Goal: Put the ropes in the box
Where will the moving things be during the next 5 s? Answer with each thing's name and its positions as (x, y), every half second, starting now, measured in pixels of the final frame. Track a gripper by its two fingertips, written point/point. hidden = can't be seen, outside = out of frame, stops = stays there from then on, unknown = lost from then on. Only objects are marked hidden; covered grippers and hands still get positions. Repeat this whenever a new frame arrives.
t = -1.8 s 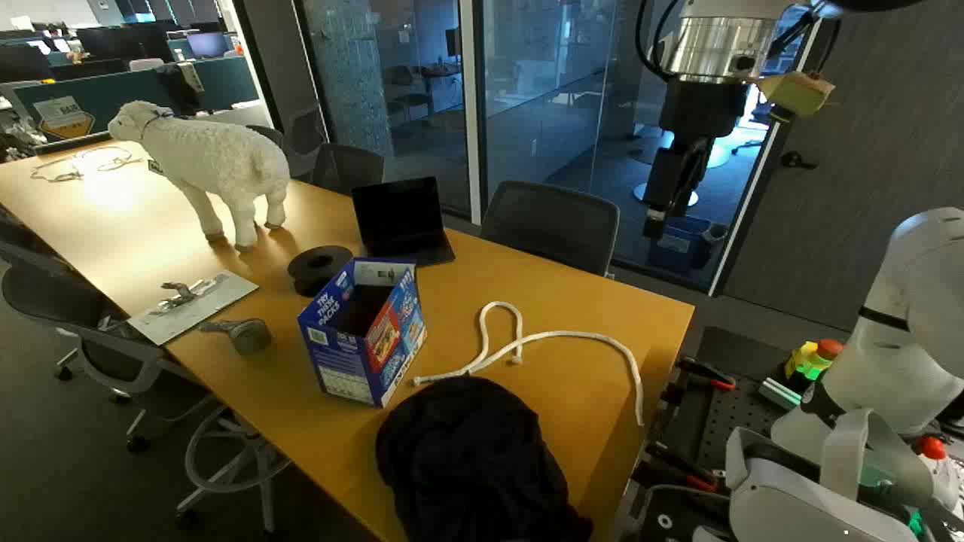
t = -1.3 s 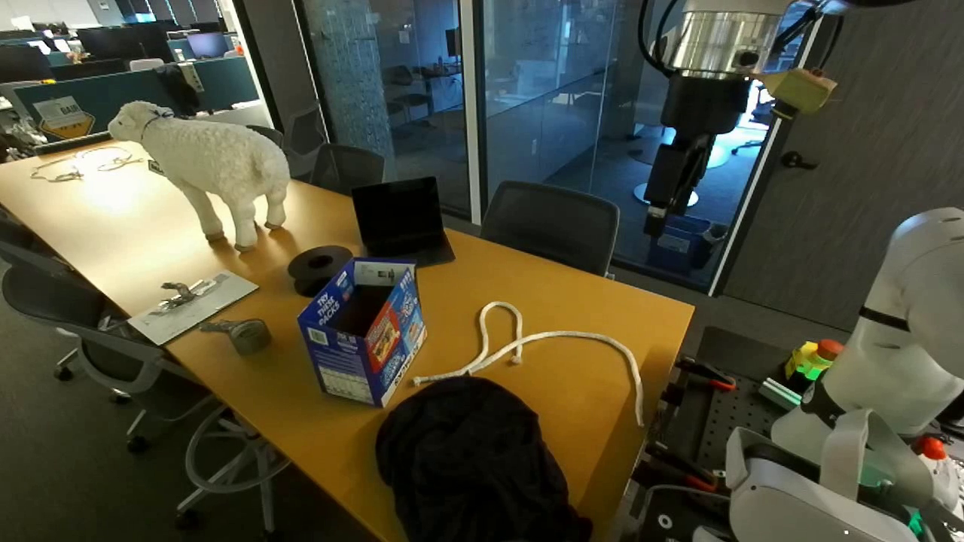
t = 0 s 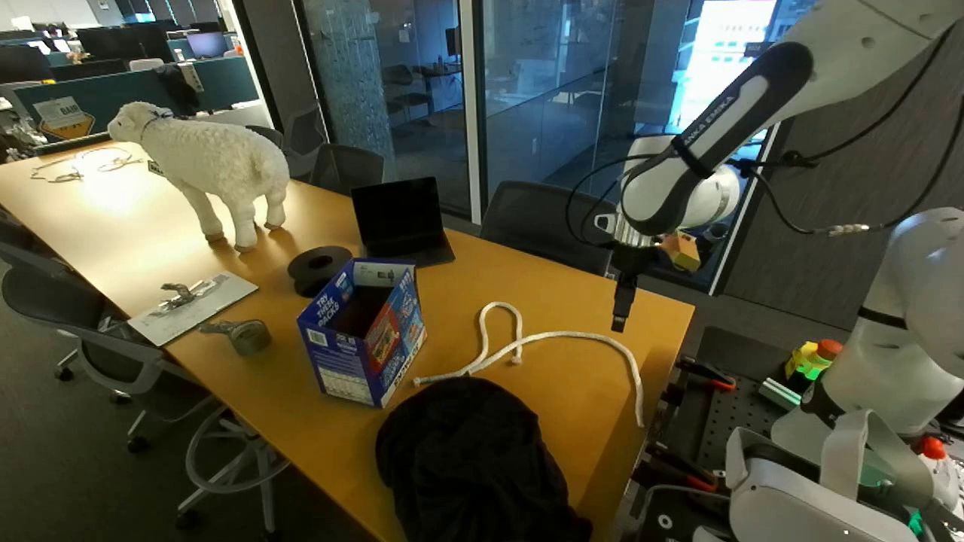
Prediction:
white rope: (572, 343) (572, 343) (572, 343) (572, 343) (572, 343) (572, 343) (572, 343) (550, 328) (511, 304) (470, 274) (425, 237)
gripper: (621, 309)/(618, 330) (610, 336)/(611, 357) (592, 320)/(593, 342) (583, 315)/(582, 336) (574, 324)/(573, 343) (572, 325)/(571, 338) (571, 333)/(571, 336) (555, 327)/(555, 330) (508, 287)/(507, 290) (475, 210)/(473, 213) (438, 139)/(434, 141)

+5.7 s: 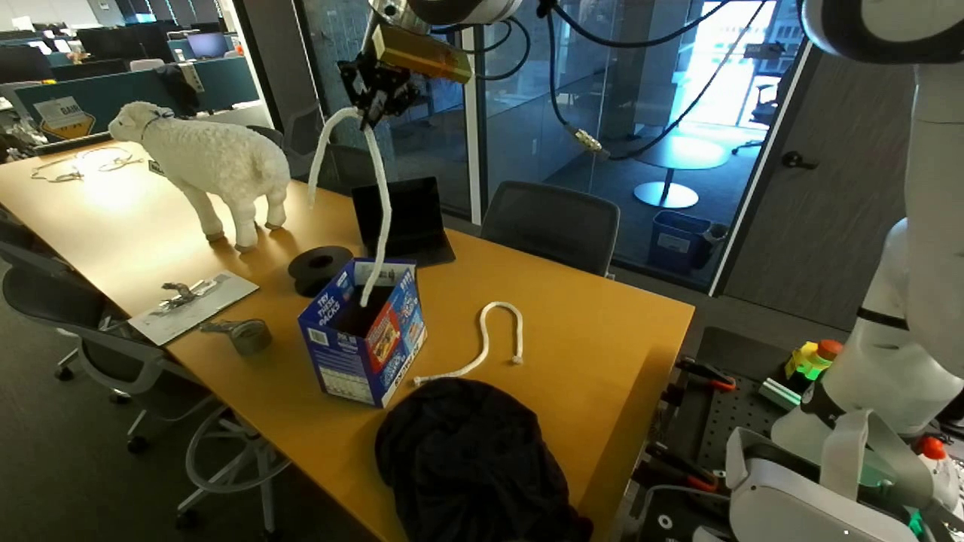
white rope: (359, 184) (323, 209) (340, 232) (363, 237) (381, 244) (381, 255) (374, 262) (354, 267) (348, 279) (351, 292) (352, 300)
gripper: (371, 127)/(363, 126) (331, 148)/(323, 146) (346, 180)/(338, 179) (369, 193)/(363, 193) (395, 189)/(389, 190) (404, 206)/(398, 208) (392, 219)/(386, 220) (364, 218)/(357, 219) (357, 253)/(351, 253) (364, 274)/(358, 274) (366, 278)/(358, 278)

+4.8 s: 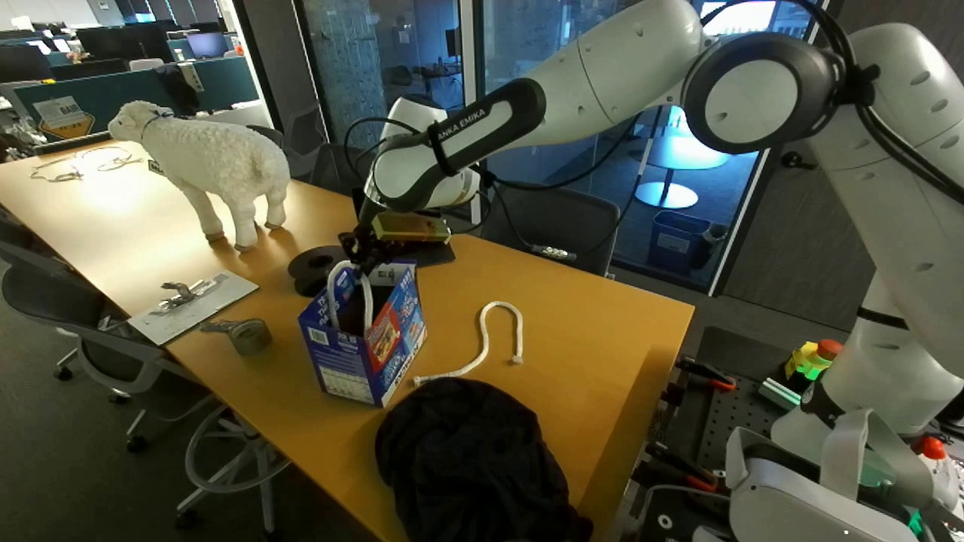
white rope with knotted ends: (485, 342) (485, 342) (485, 342) (485, 342) (485, 342) (485, 342) (485, 342) (485, 342) (485, 342) (481, 342) (473, 324)
gripper: (365, 276)/(359, 276) (376, 278)/(355, 280) (434, 260)/(398, 271) (476, 281)/(444, 296) (500, 306)/(467, 319) (507, 336)/(472, 341) (496, 336)/(462, 337) (499, 348)/(465, 348) (495, 349)/(472, 349) (484, 347)/(479, 348) (473, 313)/(468, 313)

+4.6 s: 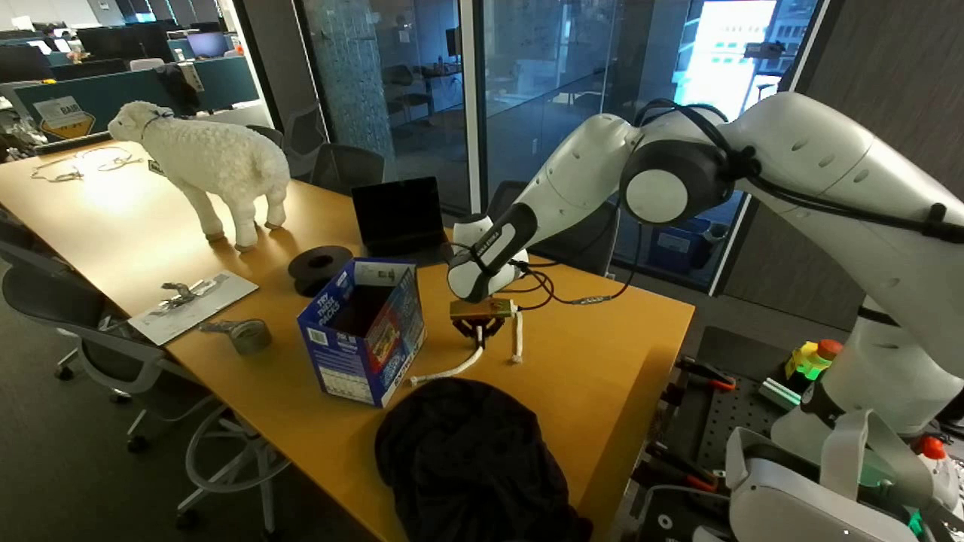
white rope with knotted ends: (480, 342) (470, 317) (446, 265) (417, 180) (384, 107) (331, 129) (308, 188) (324, 221) (340, 254) (368, 279) (369, 294)
gripper: (484, 346)/(480, 347) (468, 298)/(463, 298) (449, 217)/(444, 217) (435, 114)/(430, 113) (387, 28)/(381, 25) (336, 52)/(329, 47) (312, 119)/(305, 115) (317, 154)/(311, 151) (344, 205)/(338, 203) (379, 231)/(374, 231) (388, 251)/(383, 250)

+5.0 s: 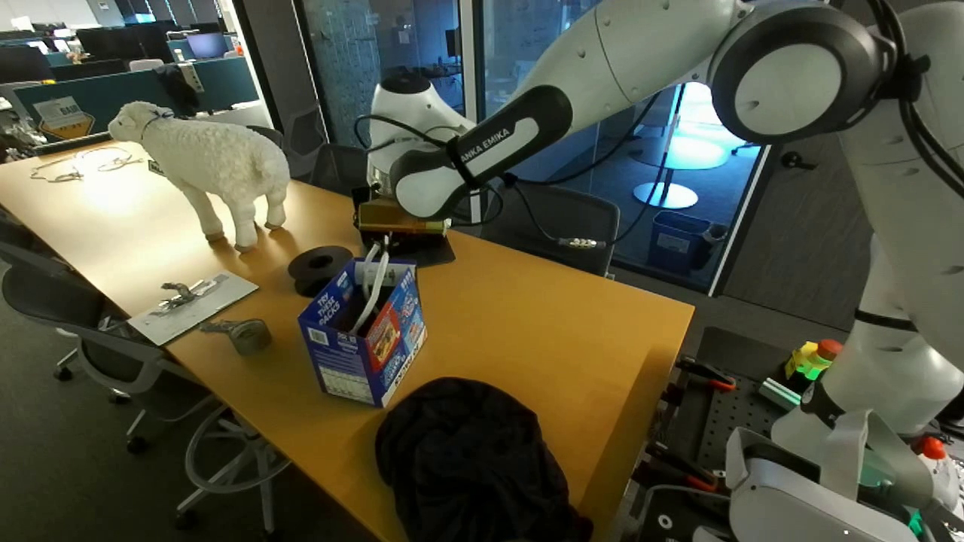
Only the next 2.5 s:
white rope with knotted ends: (369, 294) (369, 312) (361, 321) stops
gripper: (388, 251)/(383, 250) (380, 278)/(374, 279) (400, 279)/(370, 285) (463, 240)/(429, 254) (544, 227)/(526, 242) (613, 195)/(604, 215)

